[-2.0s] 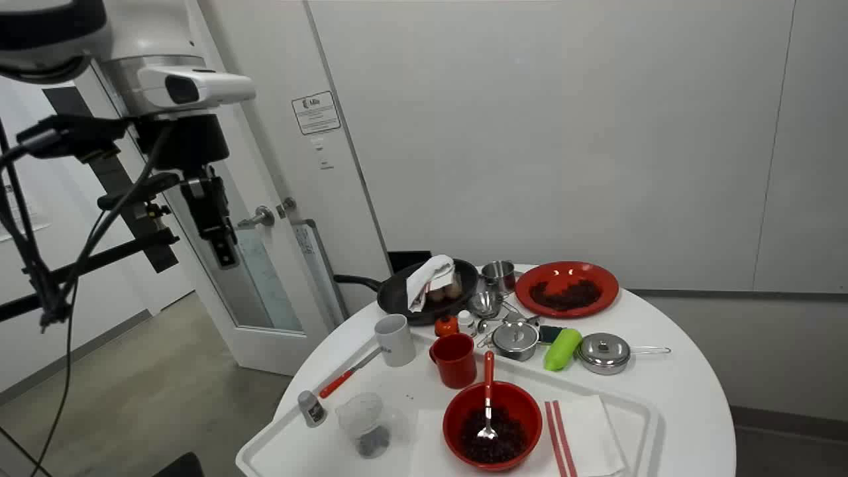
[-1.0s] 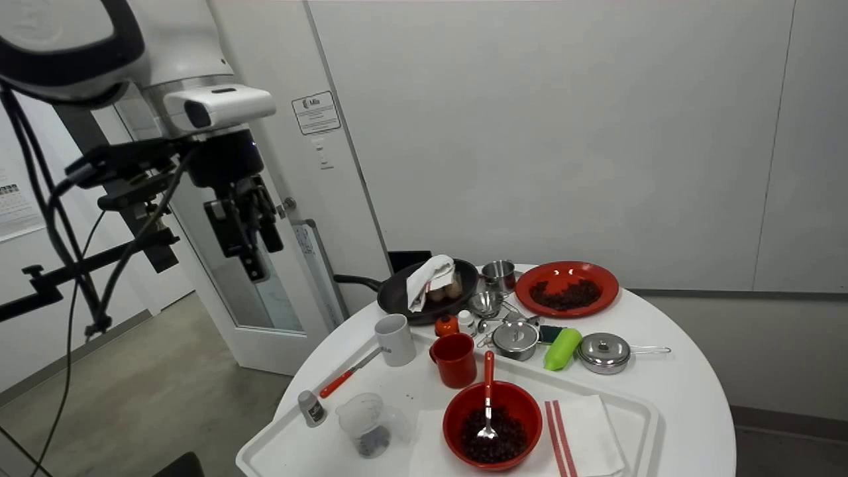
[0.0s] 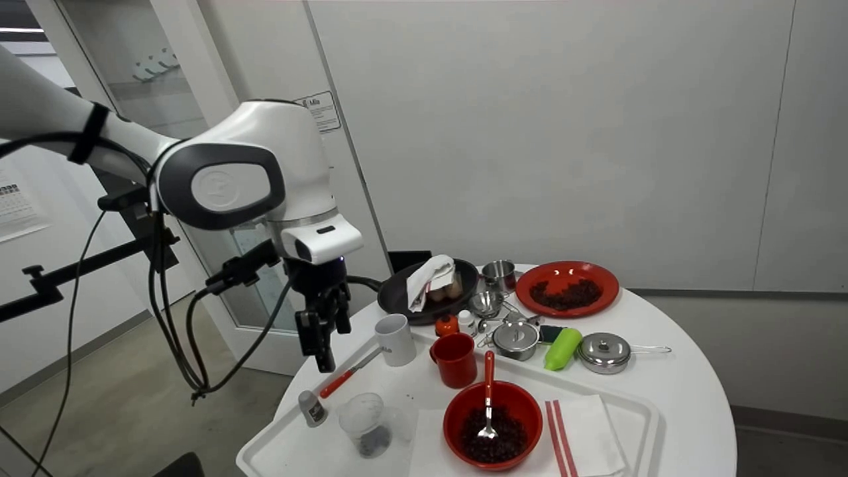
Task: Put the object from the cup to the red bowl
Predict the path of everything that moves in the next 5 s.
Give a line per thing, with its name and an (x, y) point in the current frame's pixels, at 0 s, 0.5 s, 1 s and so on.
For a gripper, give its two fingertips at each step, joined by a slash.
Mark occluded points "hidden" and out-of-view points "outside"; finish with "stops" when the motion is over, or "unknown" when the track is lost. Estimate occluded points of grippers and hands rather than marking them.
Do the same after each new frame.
clear plastic measuring cup: (367, 425) (367, 425) (367, 425) (367, 425) (367, 425) (365, 422) (363, 417) (364, 410) (383, 384) (409, 371) (436, 359)
small portion of dark beans: (374, 441) (374, 441) (374, 441) (374, 441) (373, 441) (371, 438) (366, 433) (366, 427) (387, 403) (417, 390) (446, 381)
gripper: (329, 370)/(346, 335) (337, 389)/(354, 353) (339, 412)/(354, 378) (363, 424)/(379, 392) (386, 428)/(404, 396) (396, 436)/(409, 411) (397, 431)/(402, 423) (394, 426)/(399, 418) (418, 400)/(423, 391) (446, 378)/(451, 369) (473, 361)/(479, 353)

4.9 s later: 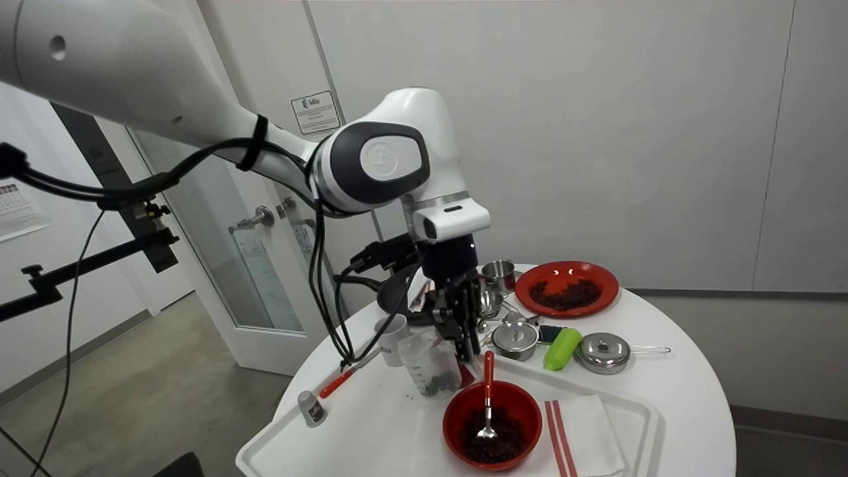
clear plastic measuring cup: (431, 362) (467, 346) (497, 354) (497, 356) (495, 361) (491, 366) (495, 360) (498, 354) (498, 345) (498, 333) (498, 324)
small portion of dark beans: (441, 383) (479, 368) (511, 376) (512, 380) (512, 385) (511, 390) (517, 386) (522, 381) (522, 371) (520, 358) (515, 356)
gripper: (470, 364)/(476, 356) (510, 347)/(517, 338) (532, 350)/(541, 342) (519, 336)/(529, 329) (507, 326)/(520, 321) (492, 321)/(506, 318) (485, 313)/(499, 310) (486, 299)/(500, 295) (477, 291)/(493, 289) (473, 276)/(489, 273) (470, 266)/(485, 263)

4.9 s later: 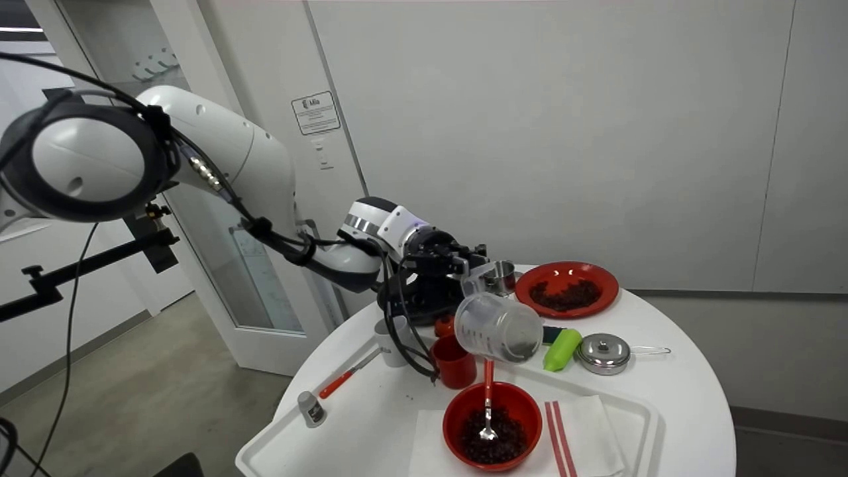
clear plastic measuring cup: (498, 325) (497, 319) (496, 322) (493, 348) (486, 394) (451, 383) (400, 358) (362, 370) (338, 376) (352, 388) (362, 396)
small portion of dark beans: (517, 350) (501, 400) (492, 434) stops
gripper: (470, 266)/(486, 264) (467, 261)/(482, 259) (464, 254)/(480, 251) (476, 287)/(490, 287) (492, 340)/(503, 341) (473, 340)/(481, 342) (433, 322)/(438, 324) (403, 346)/(404, 345) (374, 363)/(375, 359) (386, 380)/(388, 374) (394, 402)/(397, 395)

